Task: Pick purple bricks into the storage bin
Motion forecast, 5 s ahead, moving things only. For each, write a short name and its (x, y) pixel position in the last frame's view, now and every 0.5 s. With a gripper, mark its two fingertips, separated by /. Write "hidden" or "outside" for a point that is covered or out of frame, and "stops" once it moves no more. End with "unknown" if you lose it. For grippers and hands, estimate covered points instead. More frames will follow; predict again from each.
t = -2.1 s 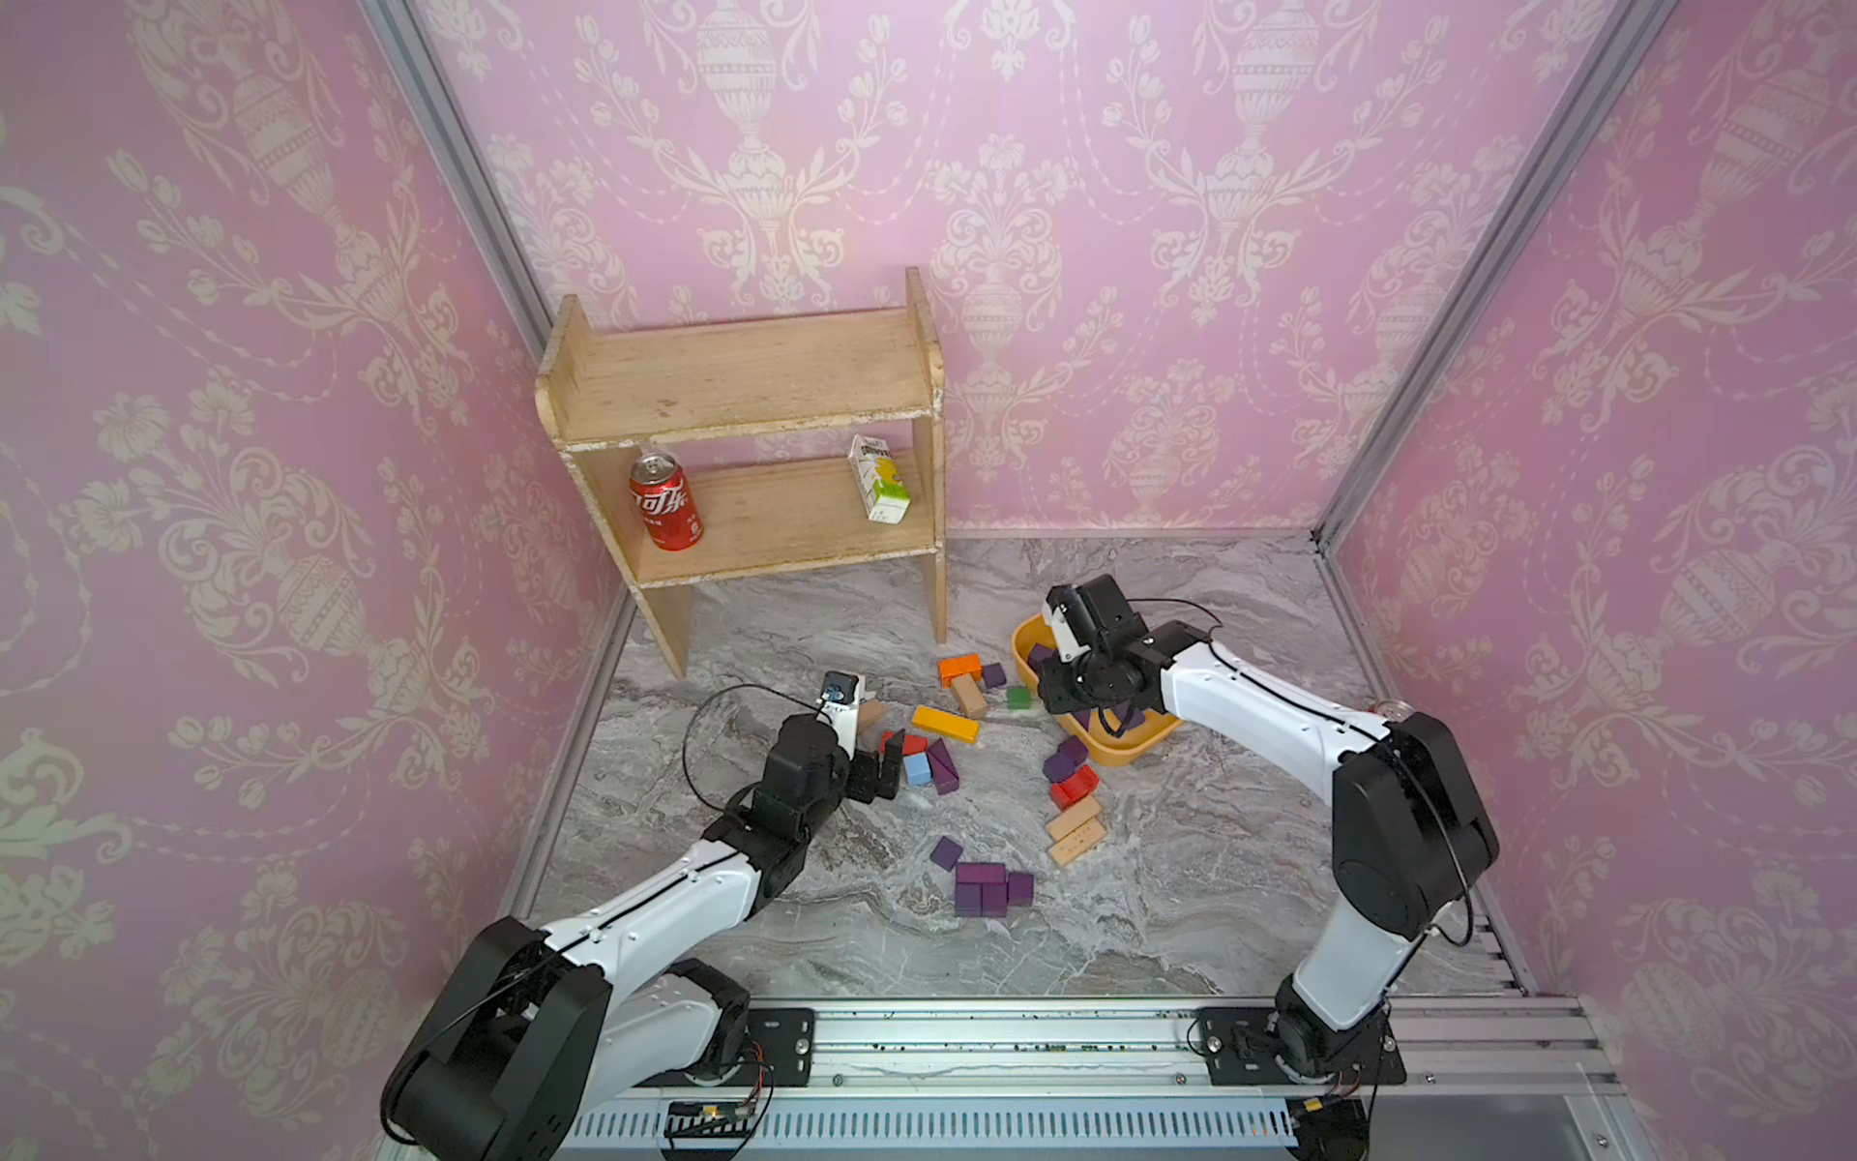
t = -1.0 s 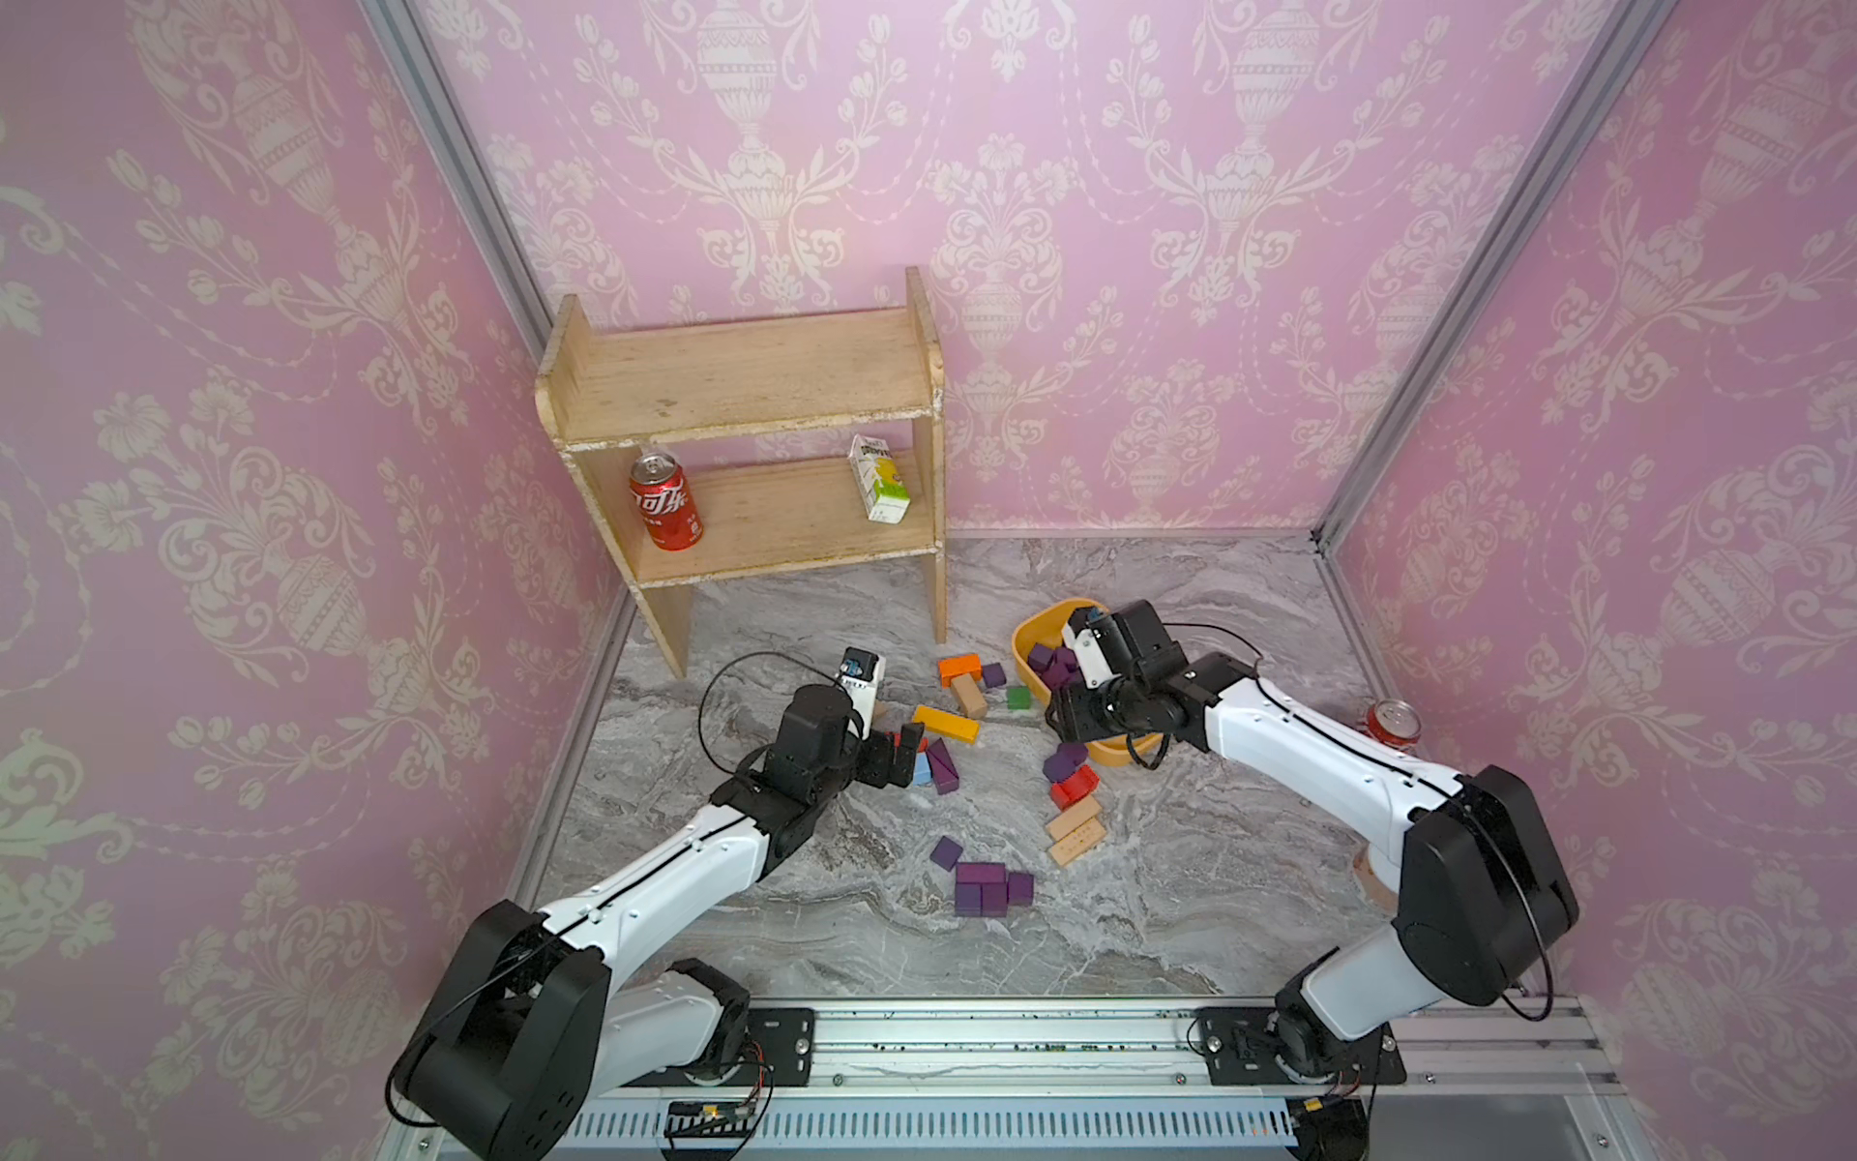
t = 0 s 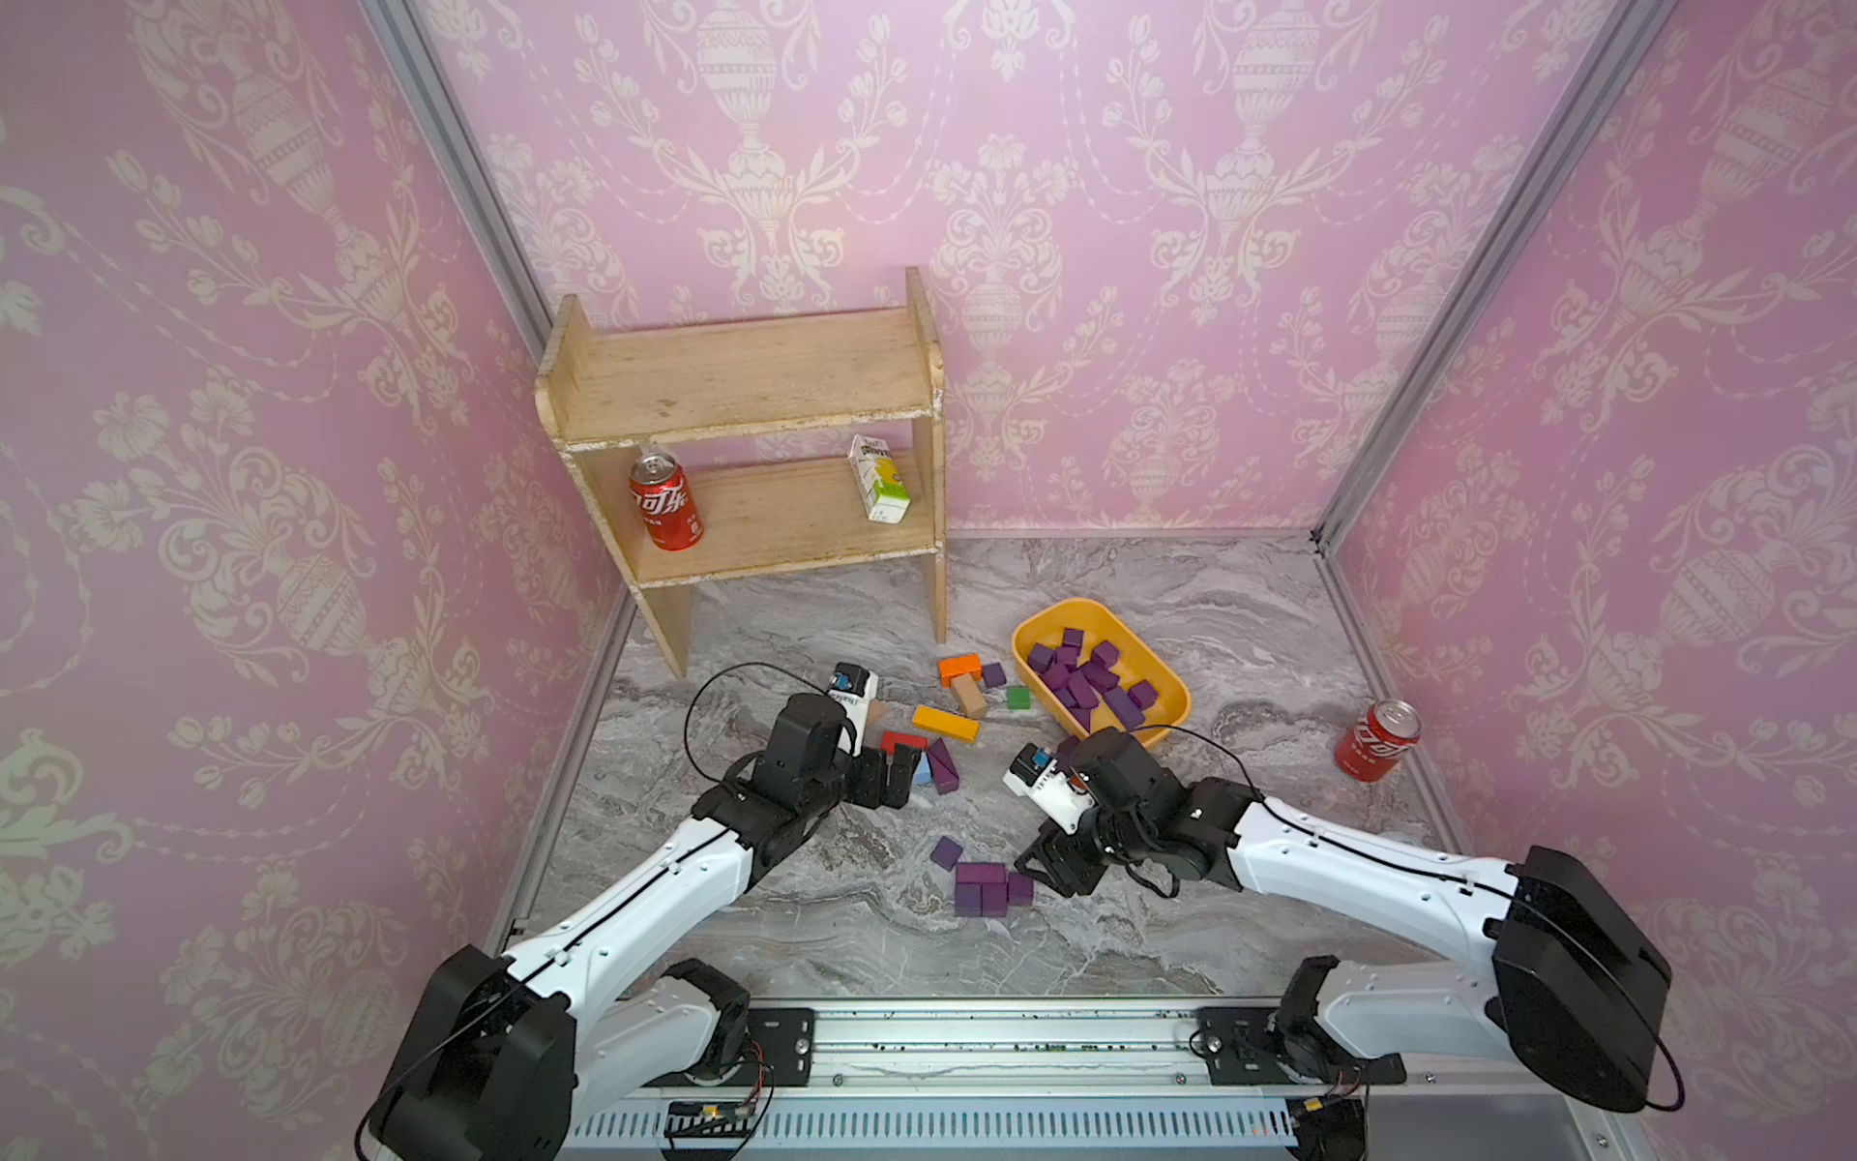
small purple cube: (1021, 888) (1021, 888) (1021, 888) (1021, 888) (1021, 888) (1021, 888) hidden hidden hidden hidden (1079, 688)
robot's right gripper: (1017, 868)/(1041, 835) (1007, 899)/(1024, 864) (1012, 910)/(1028, 877) (1013, 900)/(1030, 867) (1016, 897)/(1034, 864) (1016, 906)/(1033, 873) (1018, 909)/(1035, 877) (1005, 893)/(1016, 872) (1003, 853)/(1017, 834) (1047, 705)/(1066, 694) (1076, 681)/(1097, 676)

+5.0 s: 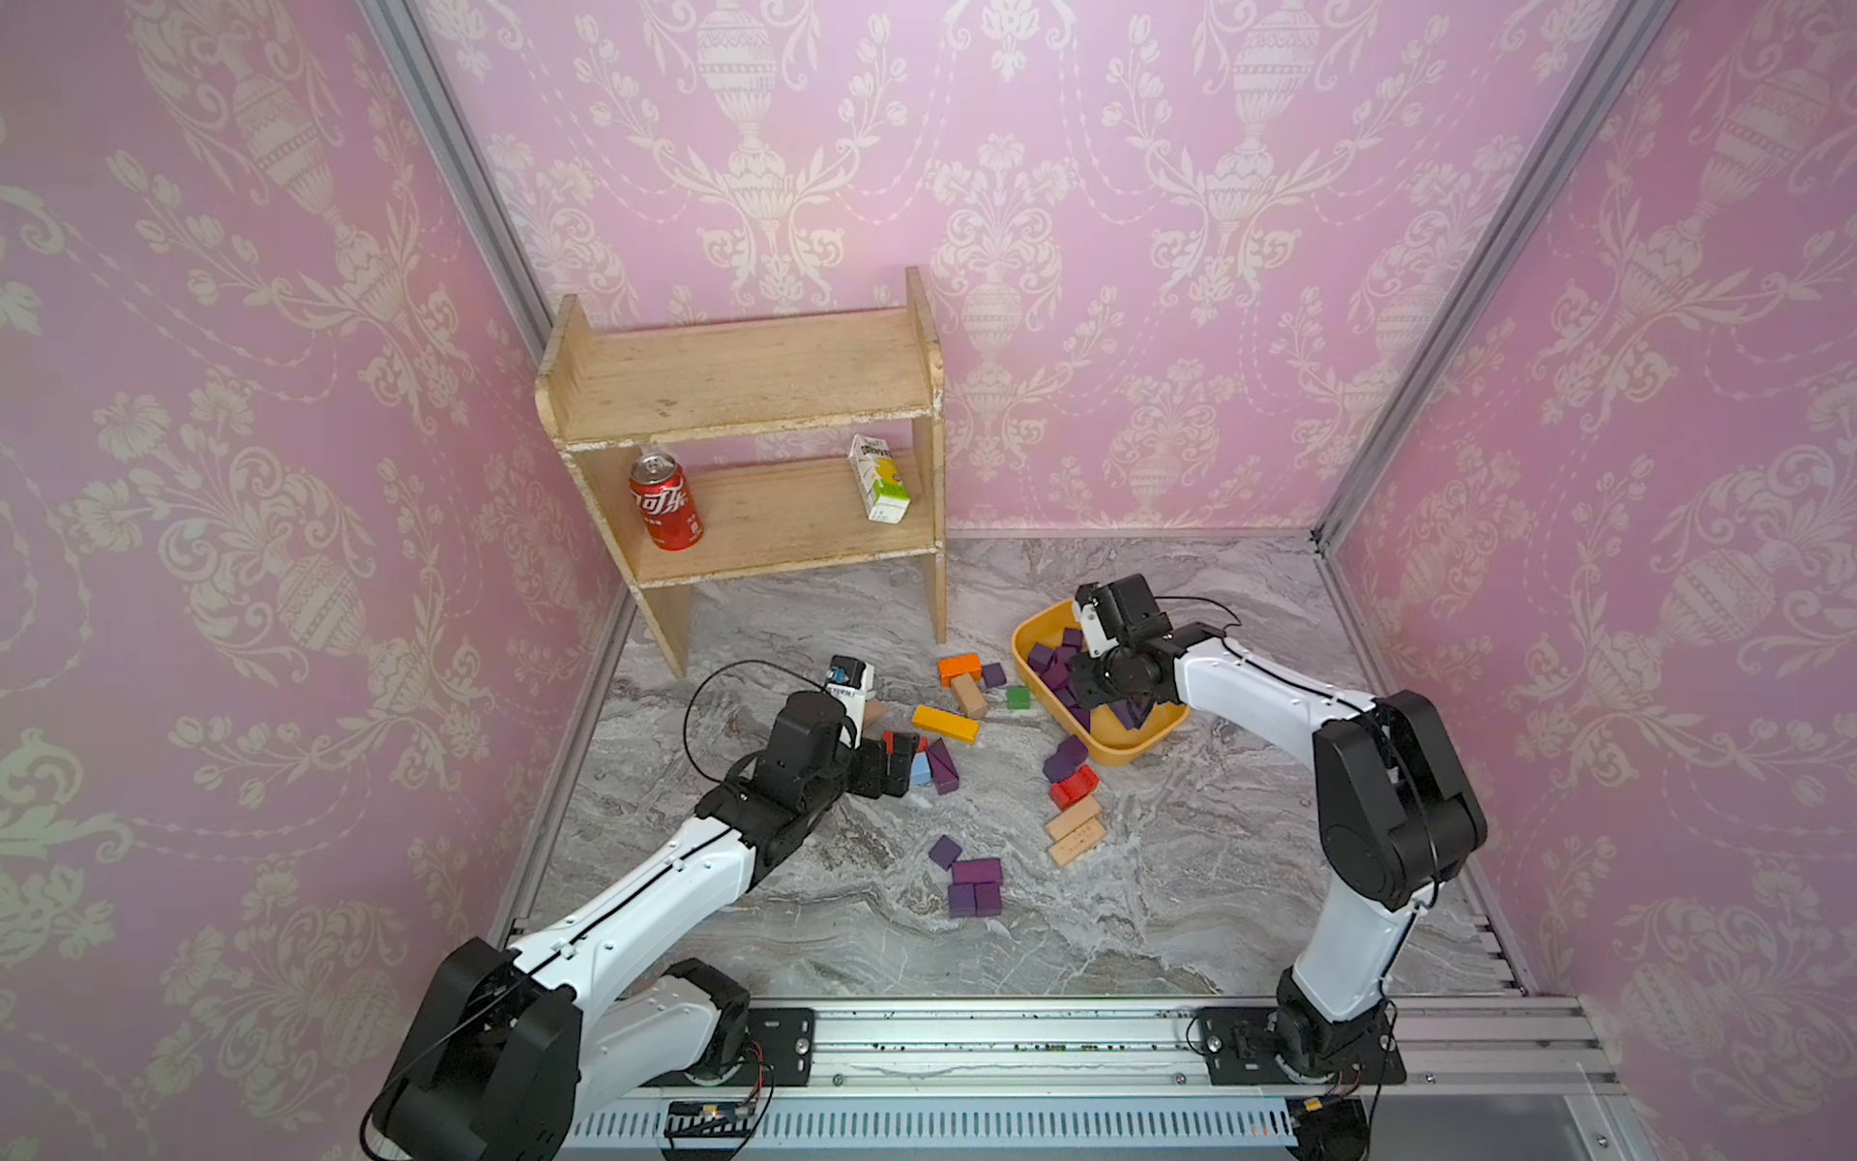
purple cube: (986, 900) (986, 900) (986, 900) (986, 900) (986, 900) (986, 900) (986, 900) (986, 900) hidden hidden (1103, 688)
robot's right gripper: (1076, 681)/(1097, 676) (1076, 672)/(1115, 665) (1079, 702)/(1119, 693) (1034, 844)/(1064, 815) (1011, 923)/(1031, 880) (995, 931)/(1012, 890) (988, 919)/(1005, 882) (981, 915)/(997, 878) (984, 891)/(995, 869) (1029, 761)/(1048, 748) (1093, 672)/(1132, 665)

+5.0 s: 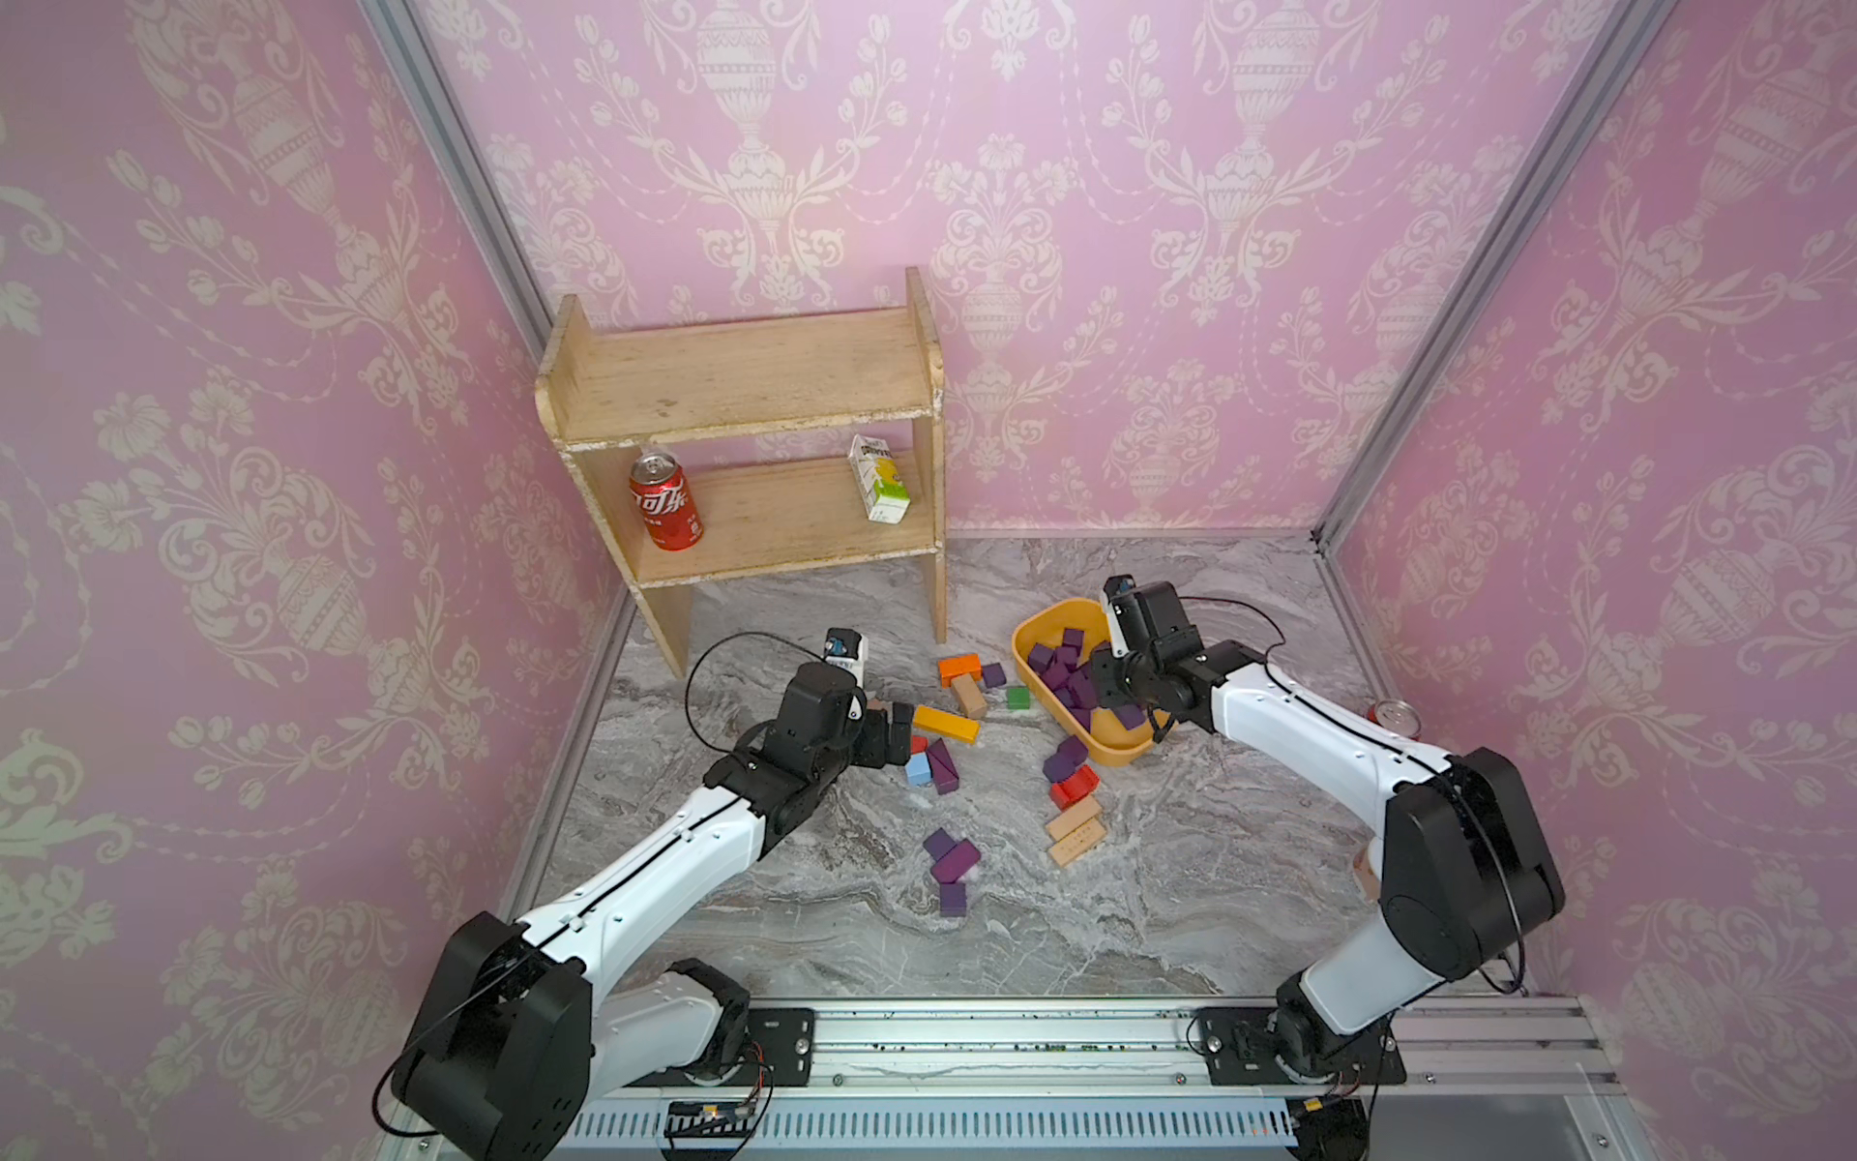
robot's left gripper: (840, 704)/(911, 712) (843, 693)/(916, 703) (886, 733)/(957, 765) (922, 731)/(989, 769) (971, 679)/(1039, 718) (955, 745)/(1020, 797) (901, 831)/(973, 878) (904, 854)/(978, 881) (919, 866)/(981, 882) (922, 889)/(972, 901) (932, 896)/(967, 905)
robot's right gripper: (1094, 672)/(1125, 666) (1093, 671)/(1143, 663) (1122, 733)/(1177, 722) (1122, 727)/(1179, 720) (1129, 725)/(1187, 719) (1114, 737)/(1170, 731) stops

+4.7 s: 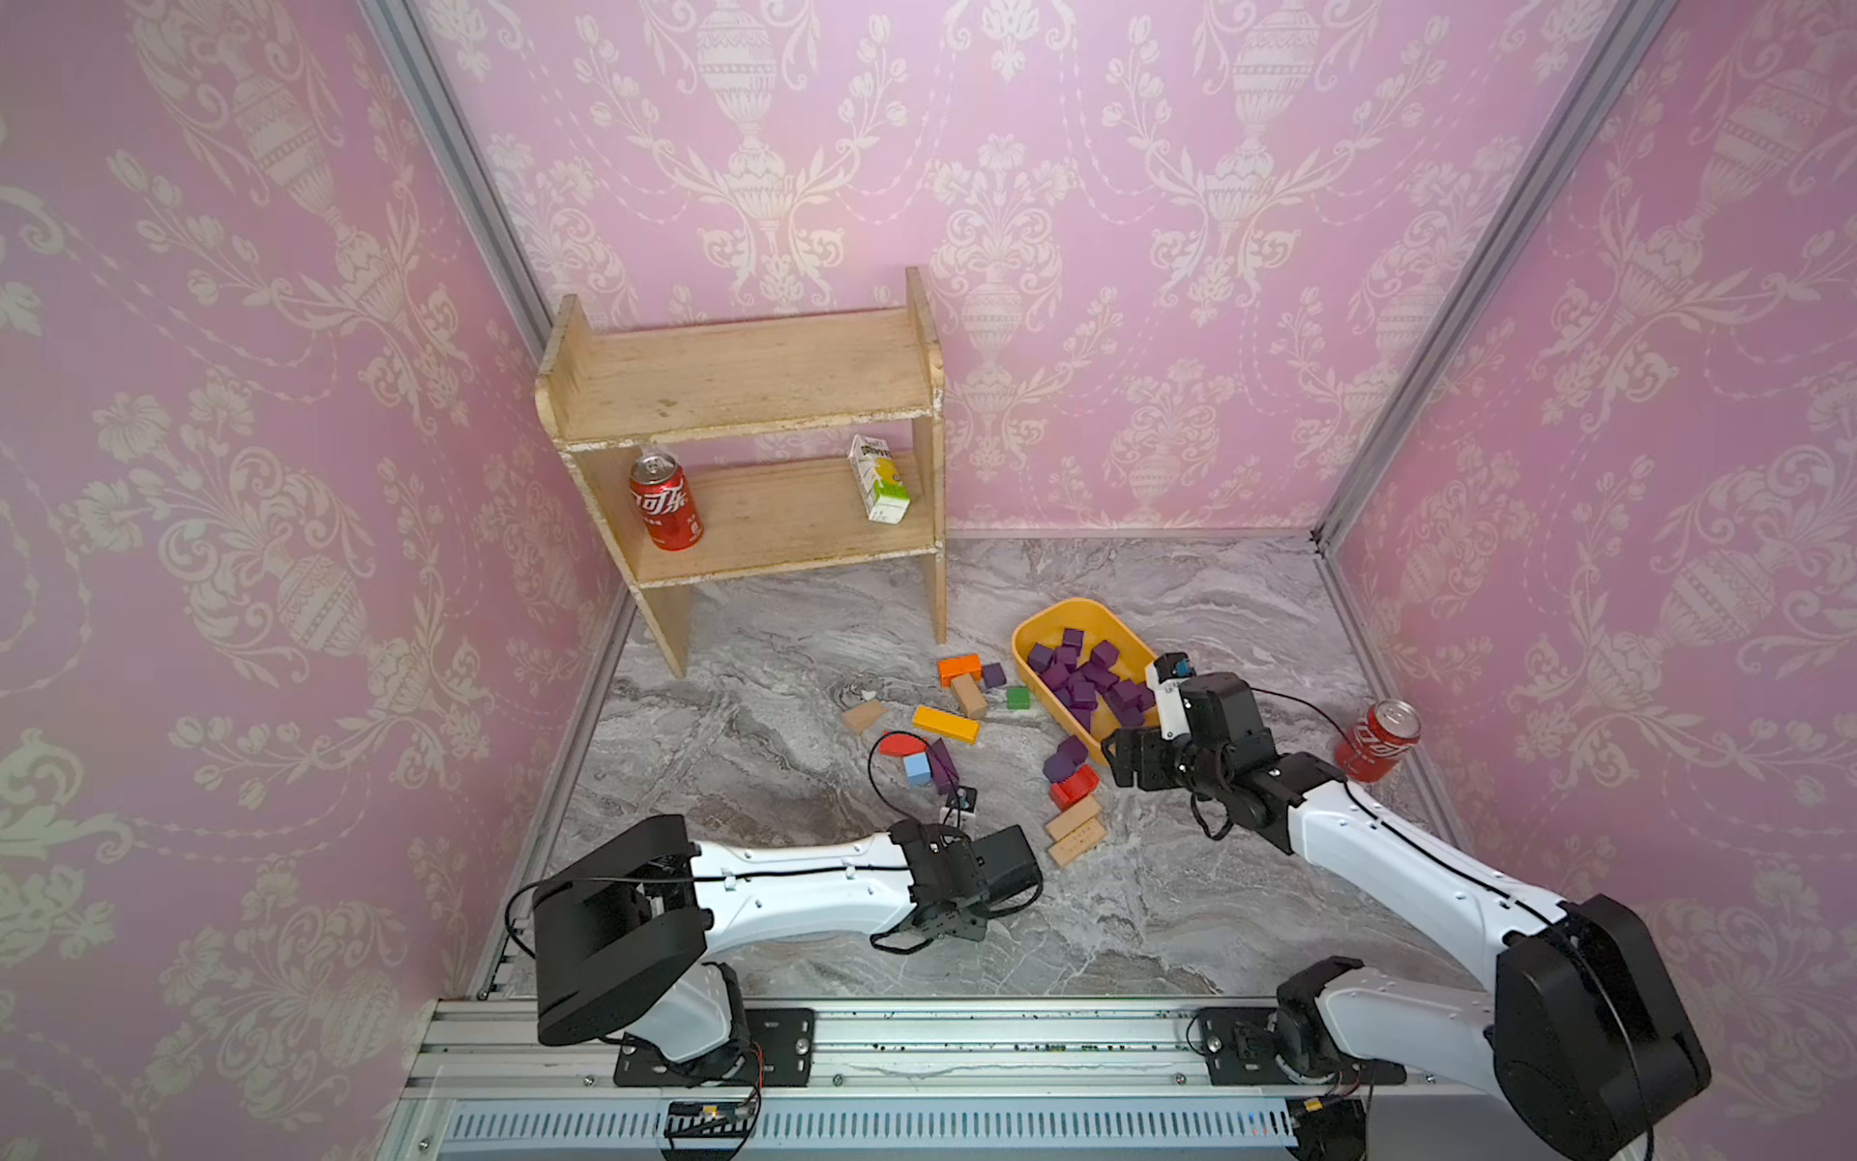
robot's left gripper: (925, 893)/(969, 904) (936, 897)/(965, 904) (947, 870)/(973, 876) (976, 770)/(1000, 775) (1042, 680)/(1066, 687) (1094, 621)/(1118, 628) (1070, 630)/(1092, 636) (1050, 618)/(1083, 626) (1034, 617)/(1092, 632) (1004, 613)/(1065, 634) (898, 641)/(973, 665)
robot's right gripper: (1104, 745)/(1163, 739) (1107, 745)/(1167, 739) (1108, 744)/(1176, 739) (1120, 730)/(1191, 727) (1138, 726)/(1212, 727) (1145, 724)/(1220, 725) (1154, 726)/(1229, 728) (1156, 728)/(1232, 730) (1156, 728)/(1232, 731) (1150, 729)/(1225, 729) (1079, 741)/(1144, 722)

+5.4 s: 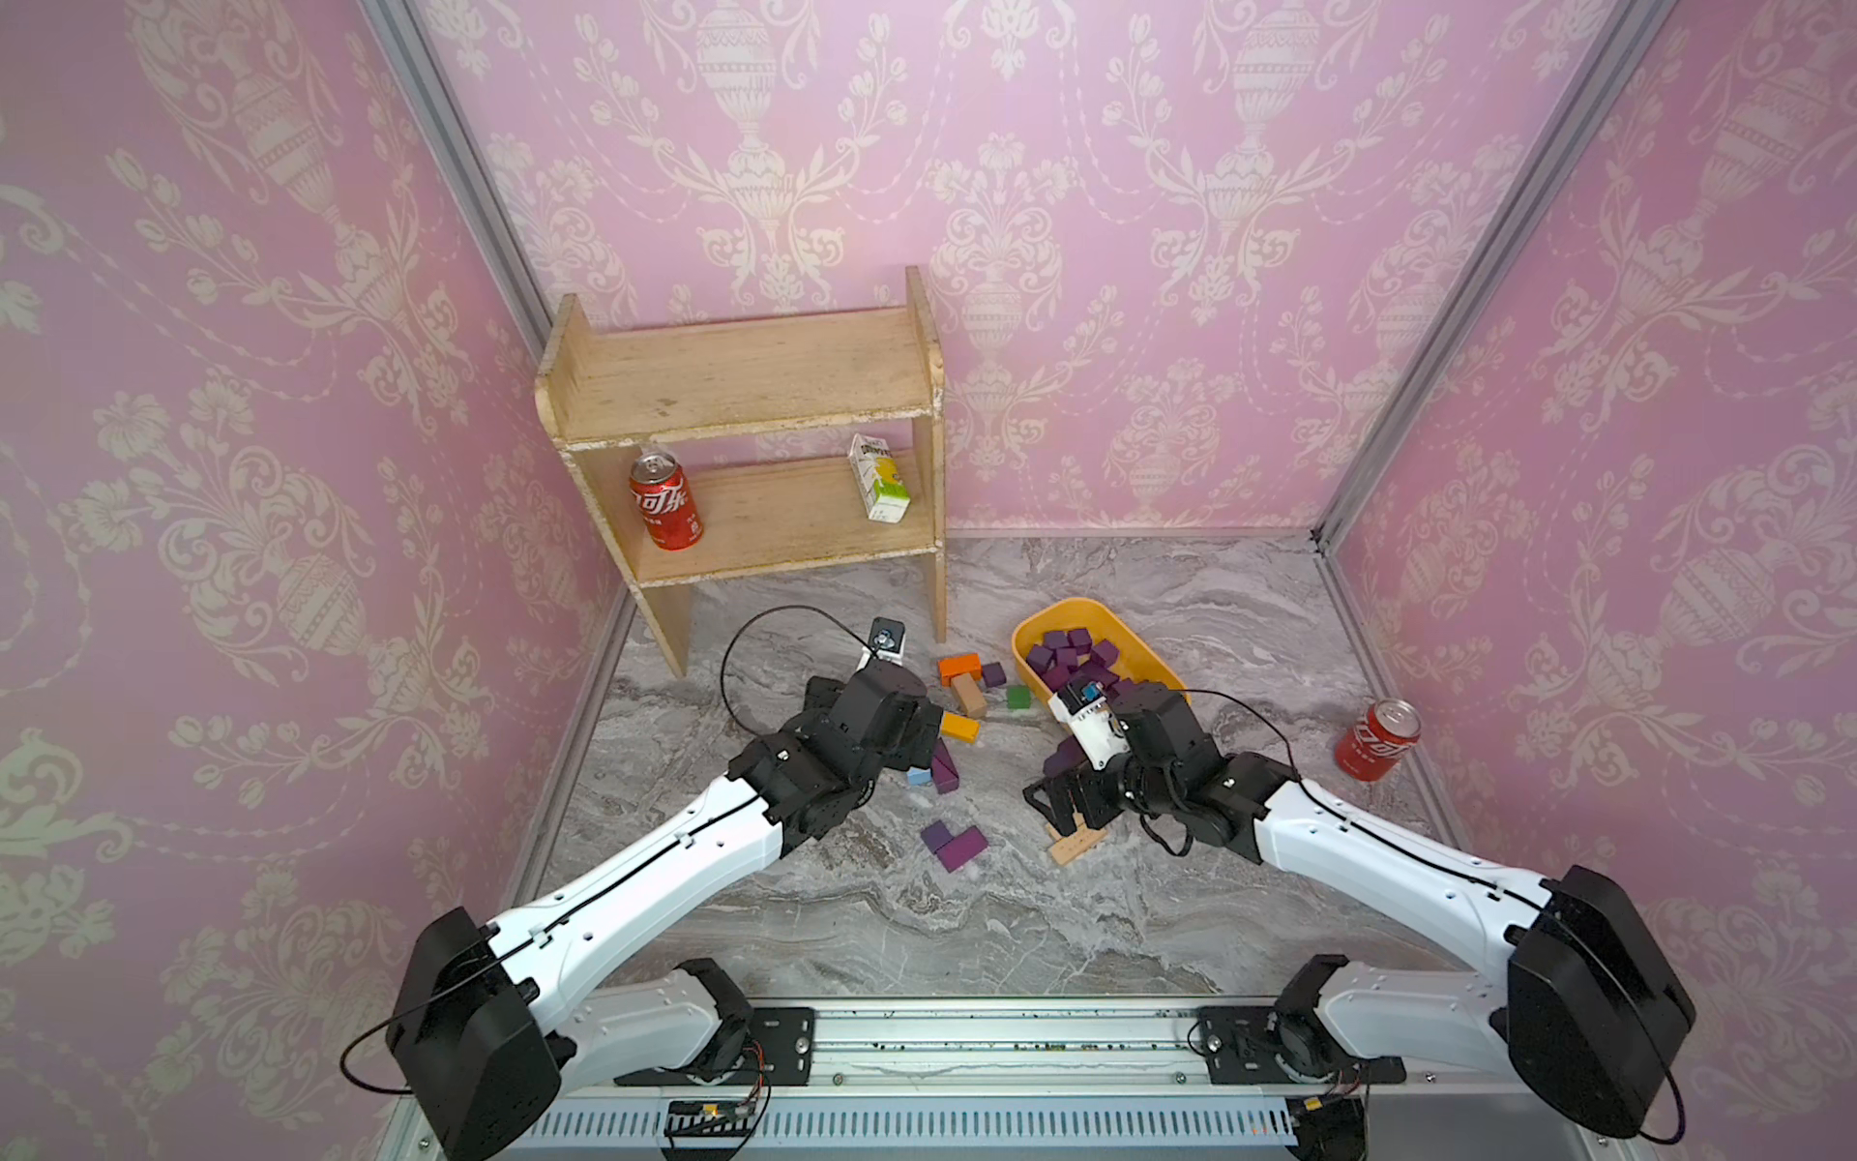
dark purple cube: (1056, 766) hidden hidden hidden hidden hidden hidden (1071, 673) stops
robot's left gripper: (843, 689)/(923, 708) (843, 691)/(923, 707) (844, 685)/(923, 696) (836, 686)/(915, 694) (832, 686)/(910, 693) (827, 686)/(906, 690) (827, 691)/(905, 694) (832, 680)/(910, 683) (885, 641)/(960, 655) (927, 633)/(997, 651) (961, 626)/(1027, 646)
robot's right gripper: (1026, 794)/(1080, 758) (1008, 824)/(1044, 793) (1026, 790)/(1067, 765) (1031, 775)/(1073, 754) (1036, 781)/(1069, 764) (1044, 779)/(1063, 769) (1037, 760)/(1056, 751) (1059, 673)/(1080, 668) (1089, 654)/(1137, 649) (1097, 677)/(1152, 673) (1108, 682)/(1165, 677)

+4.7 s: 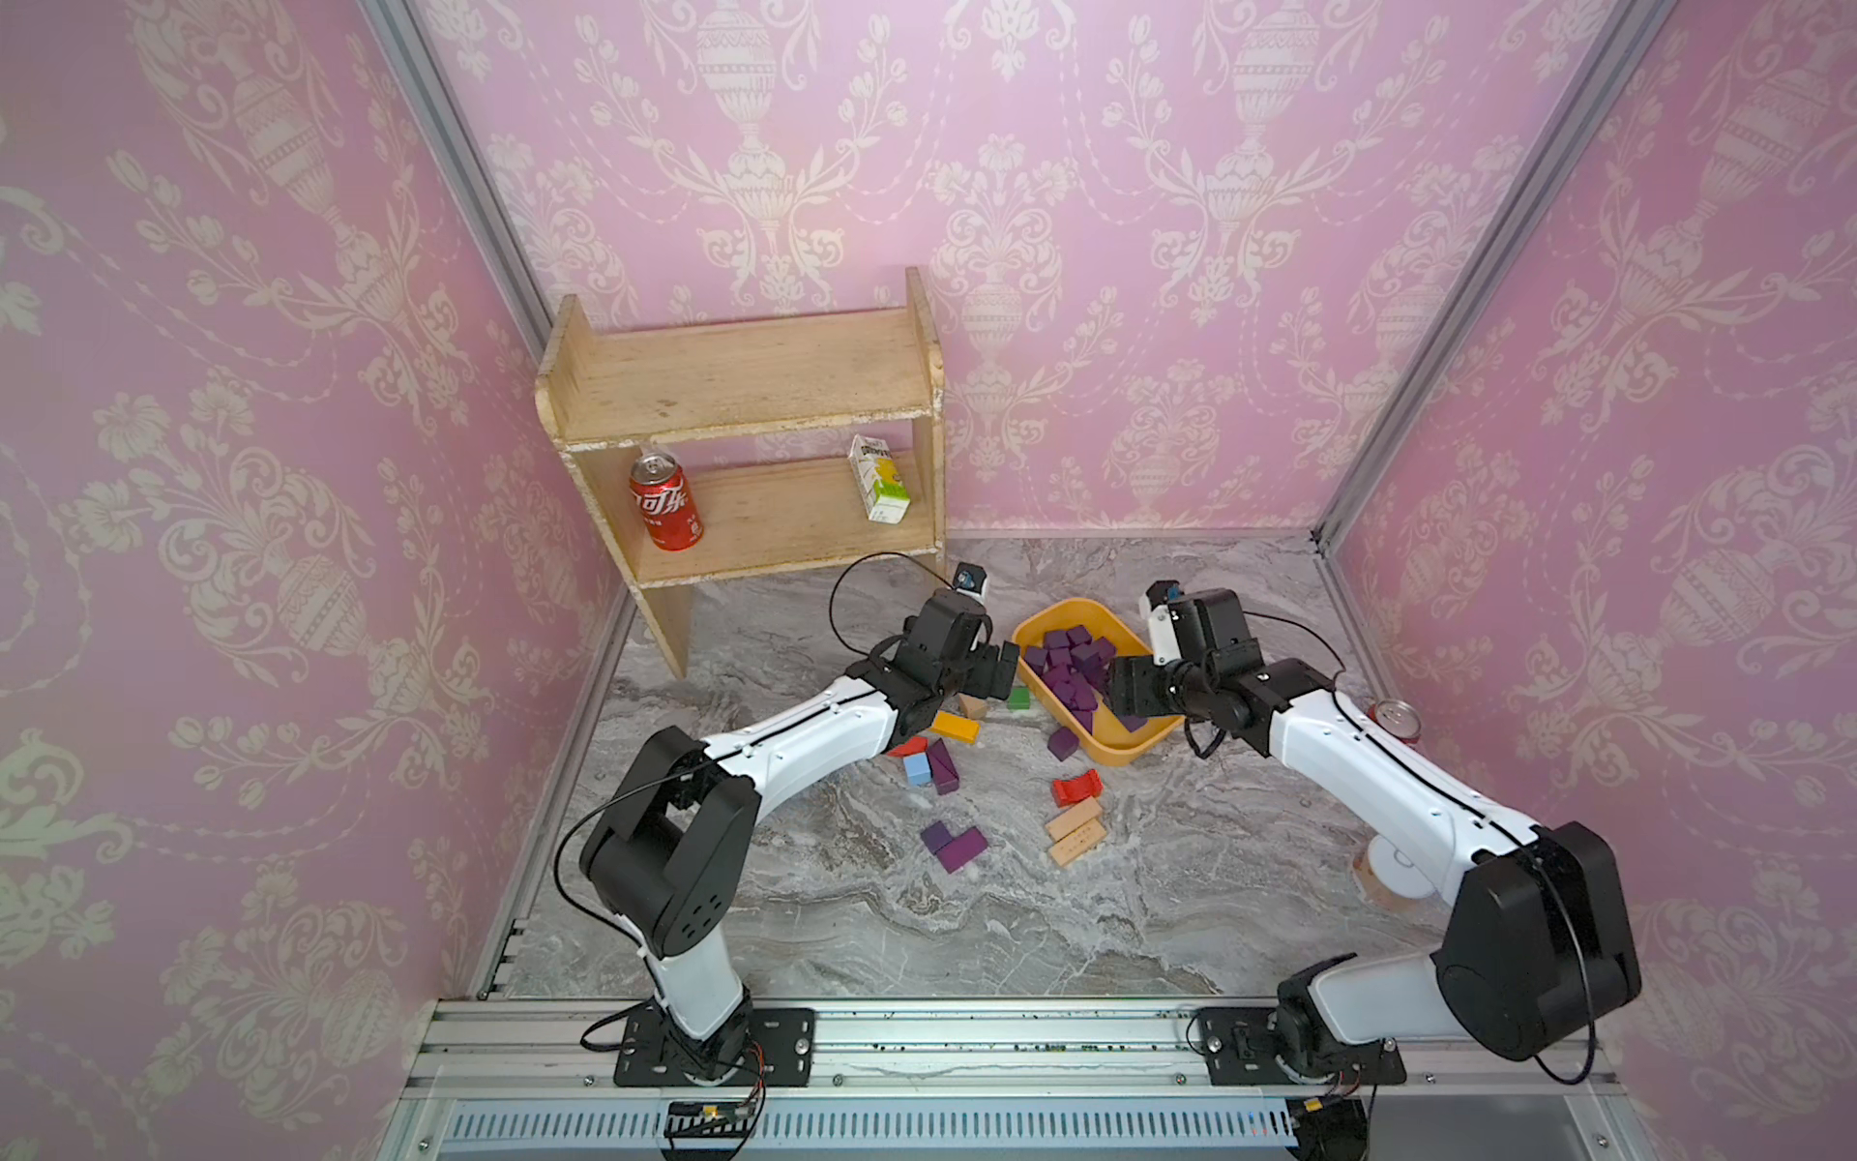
robot's left gripper: (941, 632)/(1009, 651) (974, 624)/(1040, 647) (997, 650)/(1057, 681) (991, 711)/(1043, 749) (1025, 716)/(1071, 752) (1044, 718)/(1082, 746) (1049, 721)/(1082, 745) (1048, 728)/(1075, 750) (1048, 734)/(1065, 749) (1025, 698)/(1043, 713) (1058, 642)/(1090, 665)
robot's right gripper: (1105, 681)/(1162, 676) (1104, 680)/(1160, 675) (1106, 673)/(1162, 670) (1123, 669)/(1179, 671) (1128, 681)/(1187, 684) (1136, 681)/(1204, 689) stops

